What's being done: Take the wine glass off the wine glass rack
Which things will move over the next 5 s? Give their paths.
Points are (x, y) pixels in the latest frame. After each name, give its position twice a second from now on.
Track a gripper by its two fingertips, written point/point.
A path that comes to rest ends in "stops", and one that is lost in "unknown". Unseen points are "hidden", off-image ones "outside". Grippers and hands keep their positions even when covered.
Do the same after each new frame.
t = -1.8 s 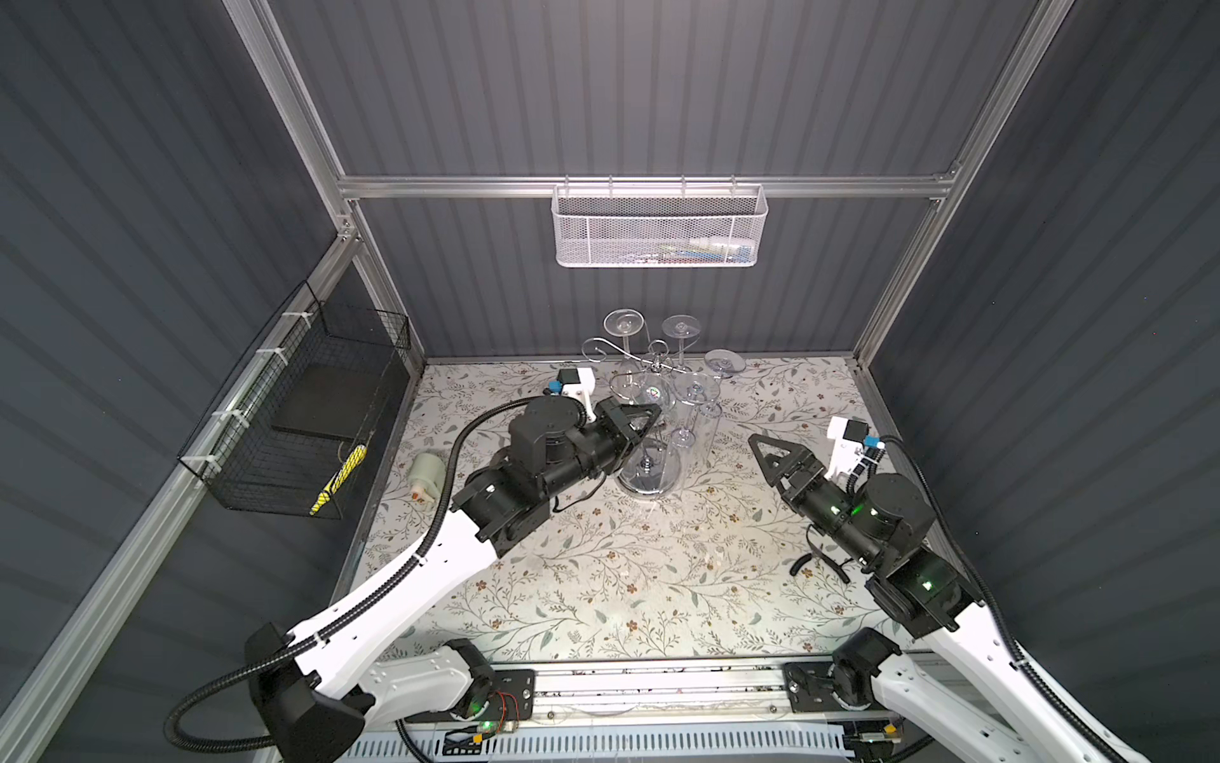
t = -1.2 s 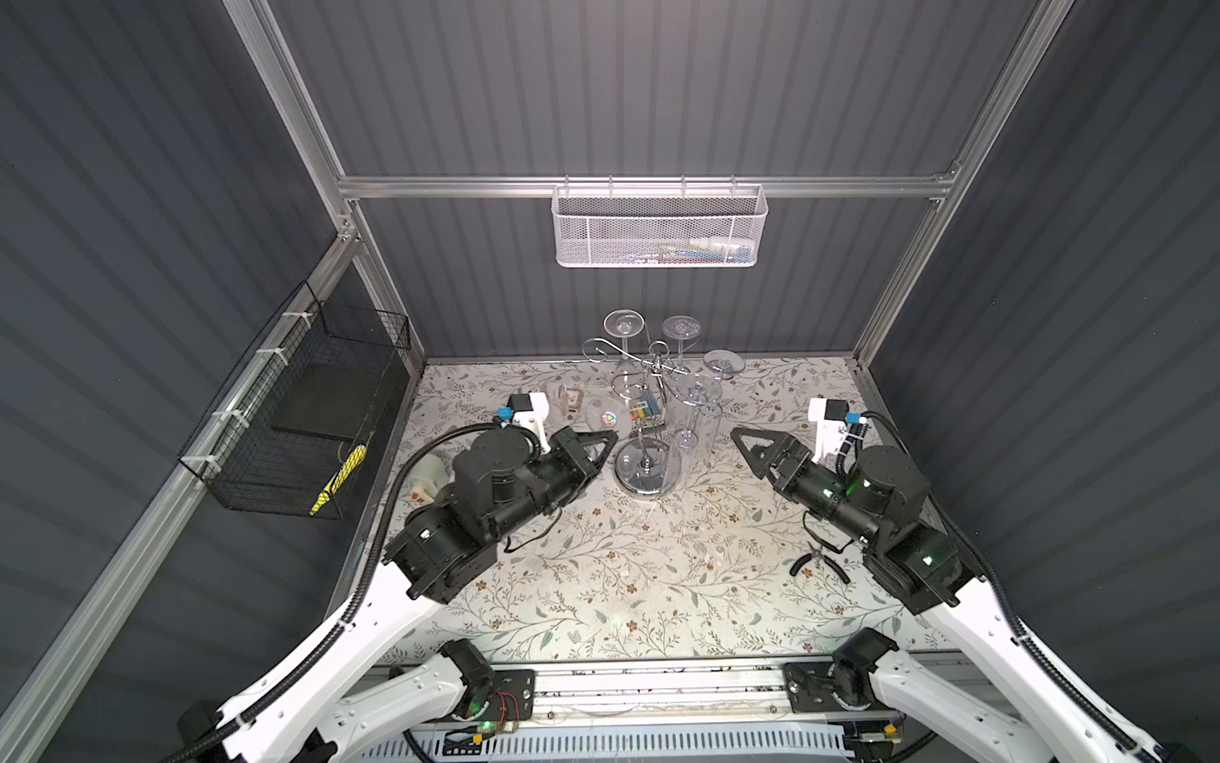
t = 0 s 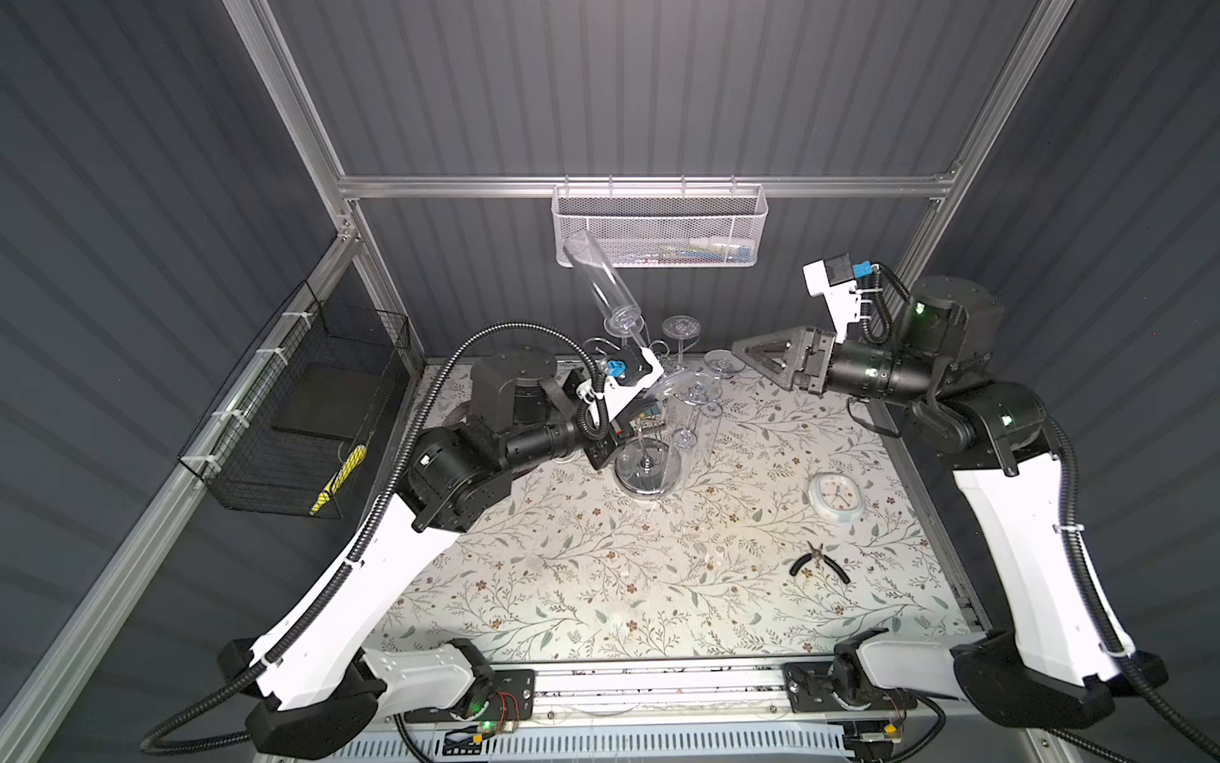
clear wine glass: (610, 301) (648, 307) (686, 313) (686, 313) (697, 312) (722, 319) (721, 344) (702, 367) (686, 381) stops
robot's left gripper: (651, 398)/(653, 402) (687, 416)/(688, 421) (694, 423)/(695, 427) (694, 423)/(694, 428) (681, 398)/(697, 442) (657, 357)/(697, 401) (646, 317)/(681, 343) (682, 318)/(706, 349) (686, 321)/(702, 344) (696, 336)/(706, 349) (699, 342)/(708, 354)
robot's right gripper: (728, 352)/(744, 350) (707, 360)/(711, 363) (692, 376)/(694, 378) (690, 382)/(690, 382) (693, 384)/(694, 384) (720, 381)/(721, 380) (715, 404)/(716, 402) (705, 424)/(706, 421) (690, 433)/(692, 431) (695, 434)/(696, 432) (699, 426)/(700, 424)

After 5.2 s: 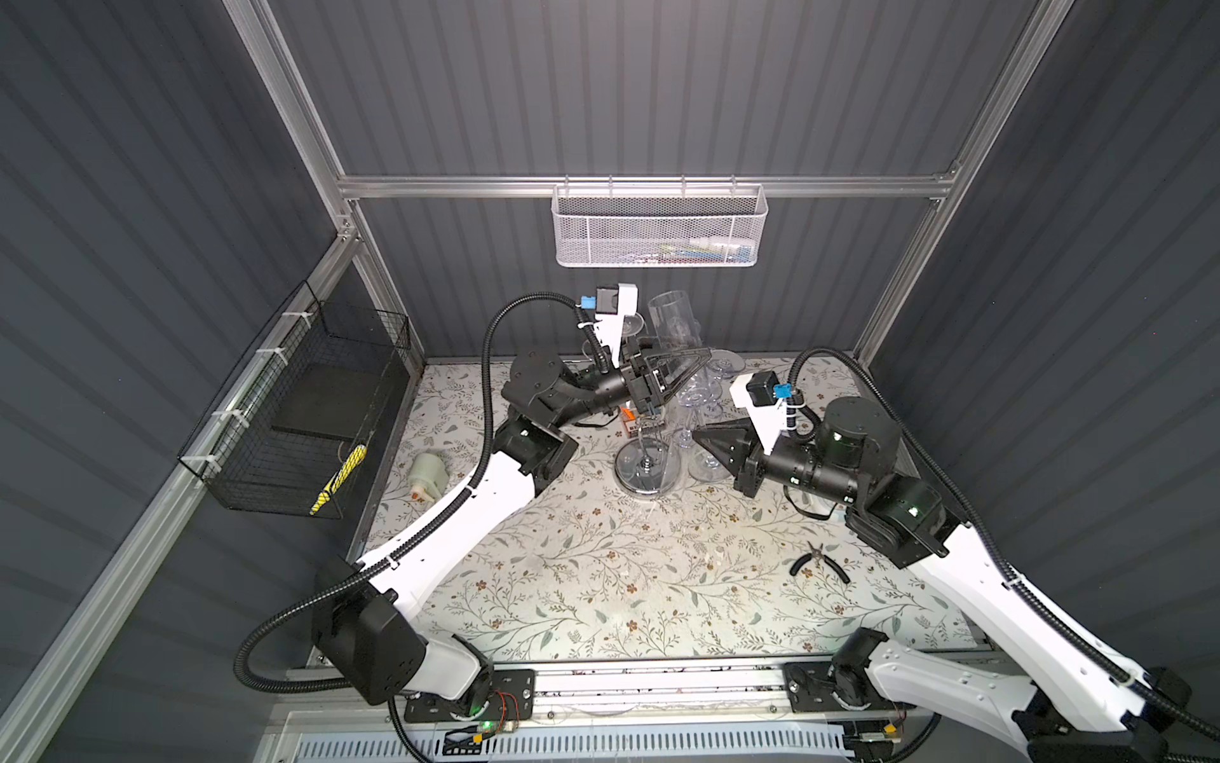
clear wine glass: (688, 380) (688, 380) (655, 398) (613, 424) (565, 454) (559, 450) (560, 440) stops
robot's left gripper: (701, 342)/(709, 353) (700, 341)/(708, 352) (673, 355)/(684, 370) (615, 391)/(633, 408) (560, 428)/(584, 440) (552, 450)/(577, 458) (557, 437)/(581, 442) (550, 430)/(573, 433) (551, 425)/(574, 427) (553, 422)/(576, 425) (540, 420)/(586, 426)
robot's right gripper: (693, 430)/(694, 428) (690, 432)/(694, 426) (699, 434)/(735, 391) (737, 422)/(783, 387) (755, 430)/(805, 403) (752, 442)/(801, 419) stops

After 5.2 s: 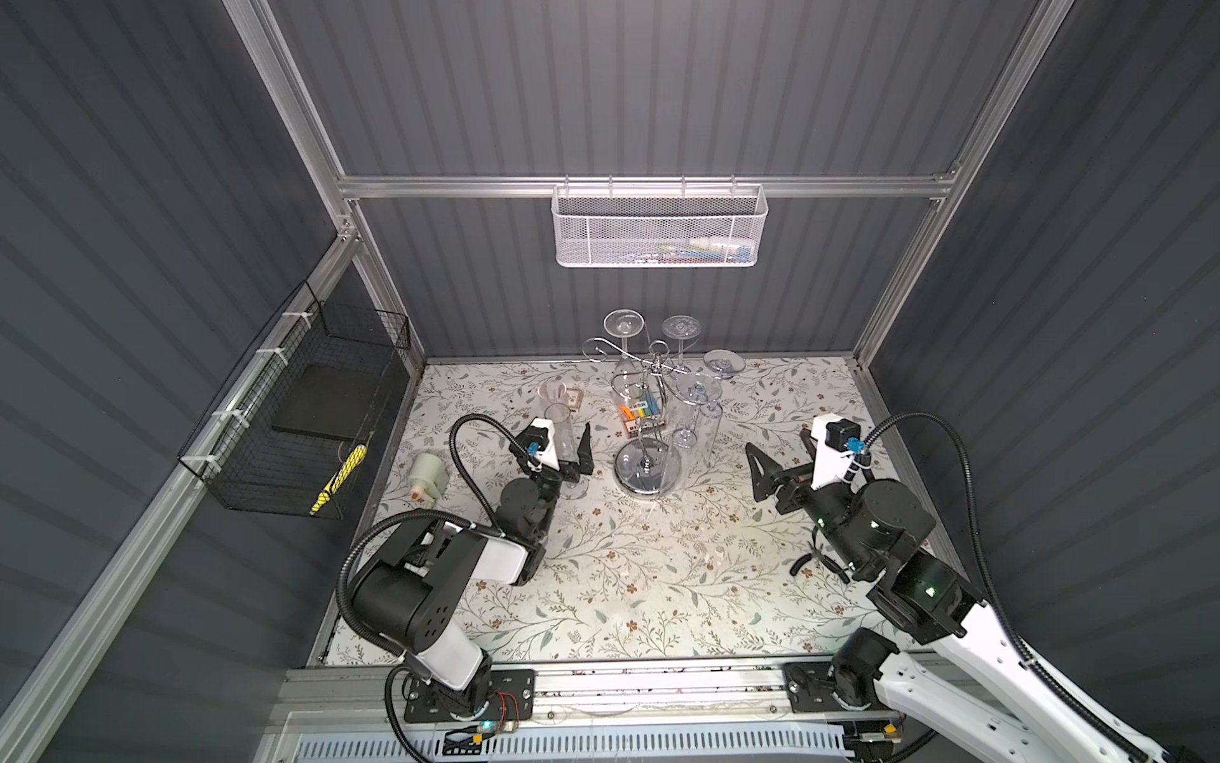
robot's left gripper: (537, 419)/(586, 425) (522, 407)/(575, 414) (501, 368)/(561, 377) (500, 376)/(560, 386) (497, 381)/(557, 389) (491, 384)/(552, 391) (489, 385)/(550, 391) (488, 385)/(549, 391) (482, 385)/(544, 390) stops
robot's right gripper: (748, 442)/(799, 428) (756, 438)/(804, 432) (776, 390)/(816, 395) (731, 377)/(743, 386) (725, 375)/(730, 387) (709, 379)/(711, 391) (709, 377)/(709, 386) (706, 379)/(706, 385) stops

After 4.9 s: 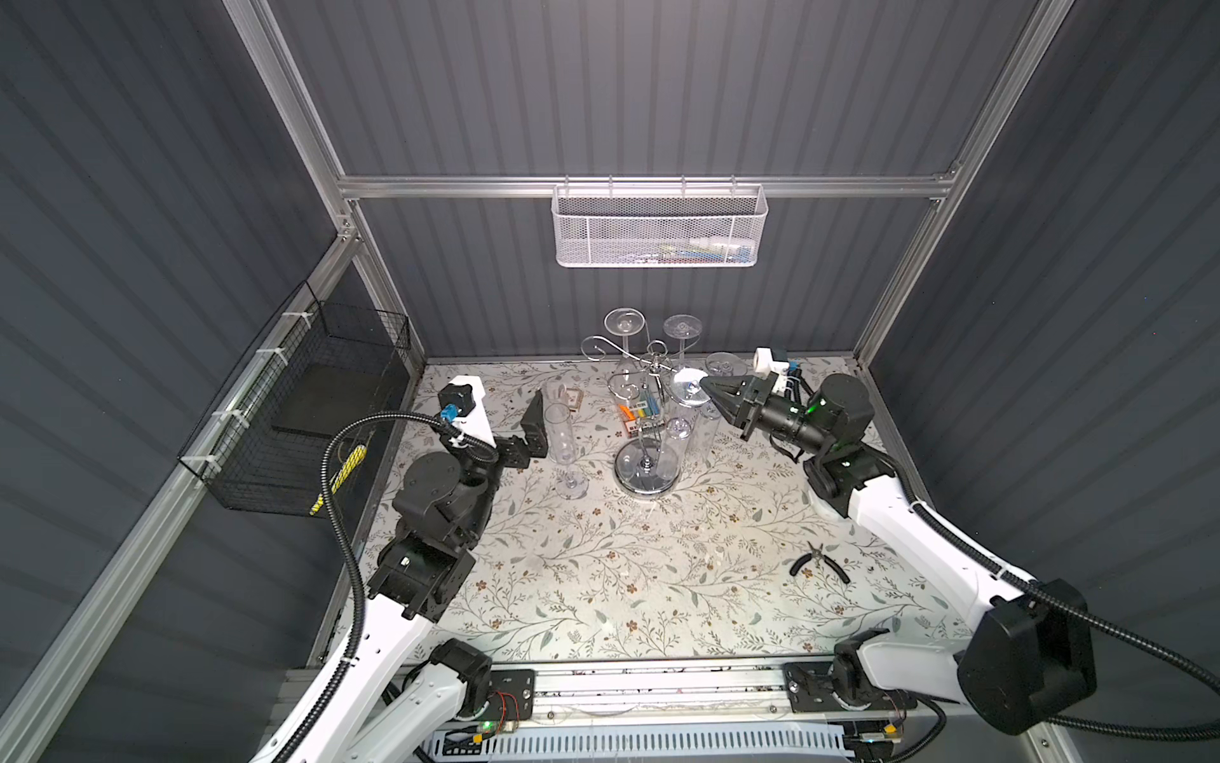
clear wine glass: (679, 420) (690, 412) (692, 412) (675, 425) (664, 420) (664, 417) (687, 421) (721, 429) (745, 403) (770, 378) (738, 346)
robot's left gripper: (476, 390)/(538, 394) (476, 392)/(538, 394) (475, 395)/(537, 396) (463, 404)/(526, 403) (455, 412)/(519, 410) (452, 415)/(515, 412) (451, 417)/(515, 413) (459, 405)/(521, 399) (459, 385)/(517, 369) (504, 367)/(554, 354) (580, 361)/(619, 361)
robot's right gripper: (700, 381)/(700, 382) (707, 386)/(706, 388) (706, 386)/(706, 387) (695, 379)/(695, 381) (691, 366)/(690, 368) (698, 360)/(697, 362) (720, 368)/(720, 370) (760, 381)/(759, 382) (800, 395)/(800, 396) (797, 360)/(797, 359) (735, 396)/(735, 393)

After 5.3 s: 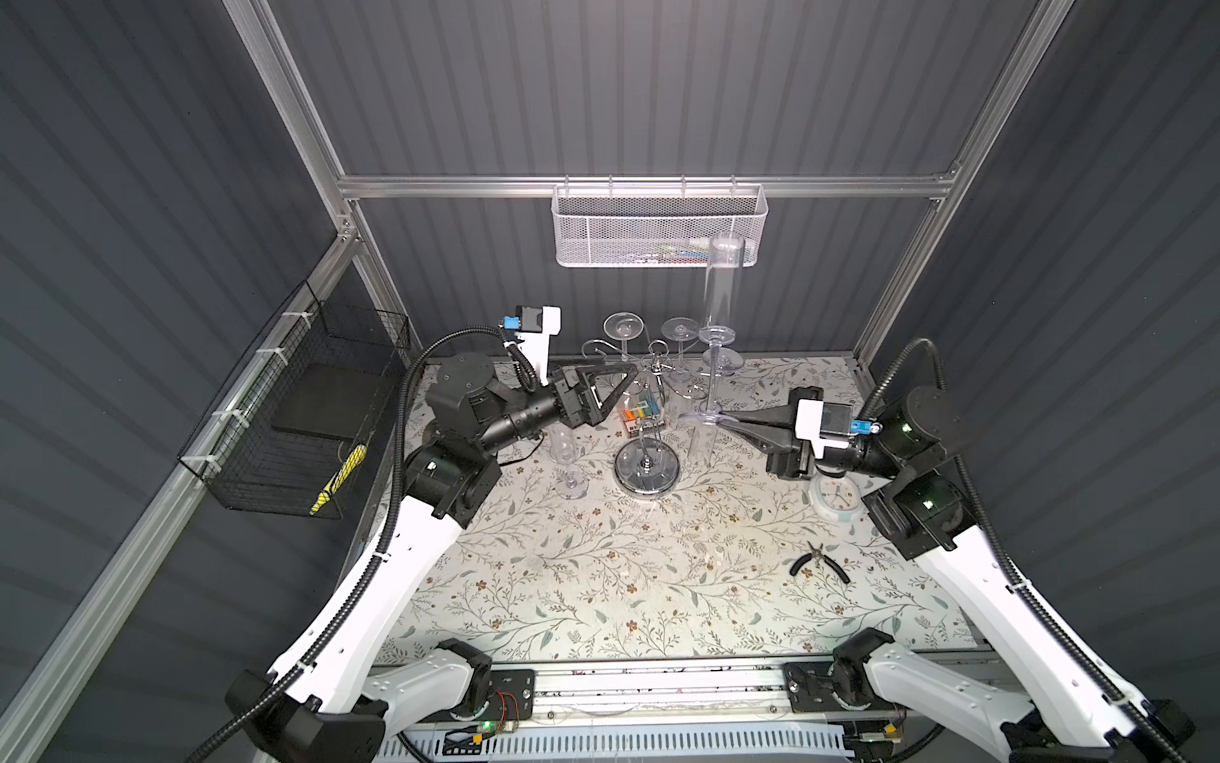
clear wine glass: (719, 326) (679, 347) (671, 351) (669, 355) (665, 359) (660, 346) (656, 336) (660, 339) (669, 344) (679, 349) (684, 348)
robot's left gripper: (605, 362)/(635, 369) (652, 388)/(669, 403) (675, 400)/(683, 409) (683, 407)/(687, 411) (685, 411)/(686, 413) (680, 403)/(682, 405) (662, 388)/(665, 391) (652, 388)/(656, 391) (658, 387)/(662, 391) (671, 395)/(674, 399) (675, 390)/(679, 394)
robot's right gripper: (716, 424)/(716, 421) (688, 455)/(688, 452) (677, 459)/(677, 456) (671, 458)/(671, 456) (670, 460)/(670, 458) (667, 489)/(679, 425) (686, 393)/(739, 332) (701, 328)/(754, 289) (678, 319)/(716, 296) (662, 317)/(693, 300) (667, 318)/(687, 306)

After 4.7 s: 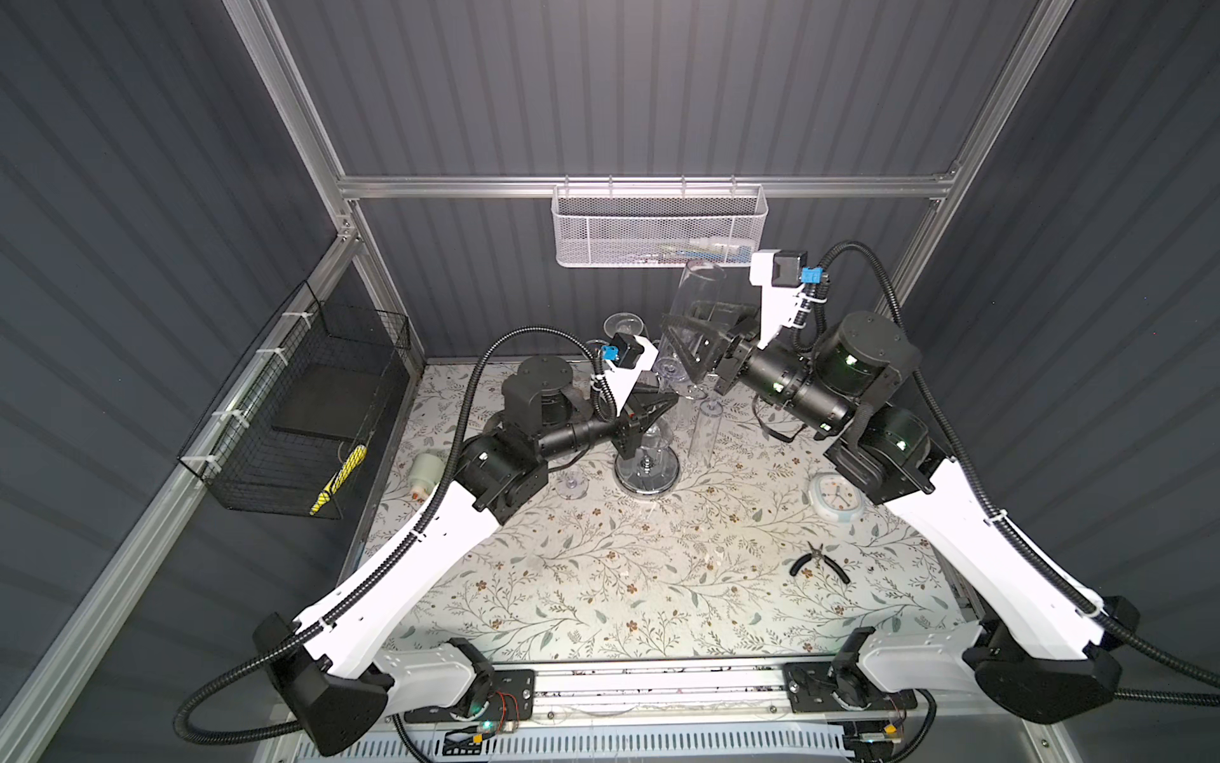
clear wine glass: (682, 351) (685, 347) (688, 344) (715, 335) (808, 315) (823, 349) (812, 380) (782, 405) (767, 403) (760, 391) (757, 393)
robot's left gripper: (674, 394)/(677, 398) (675, 390)/(679, 394) (673, 385)/(682, 396) (645, 363)/(676, 396) (603, 365)/(640, 395) (592, 370)/(630, 394) (591, 376)/(629, 396) (596, 386)/(634, 404) stops
robot's right gripper: (664, 318)/(690, 302) (669, 316)/(686, 305) (668, 317)/(685, 305) (693, 317)/(712, 302) (787, 299)/(814, 284) (807, 324)/(836, 315) (802, 358)/(827, 351) (769, 382)/(790, 377) (755, 381)/(774, 375) (750, 371)/(768, 364) (748, 374)/(766, 368)

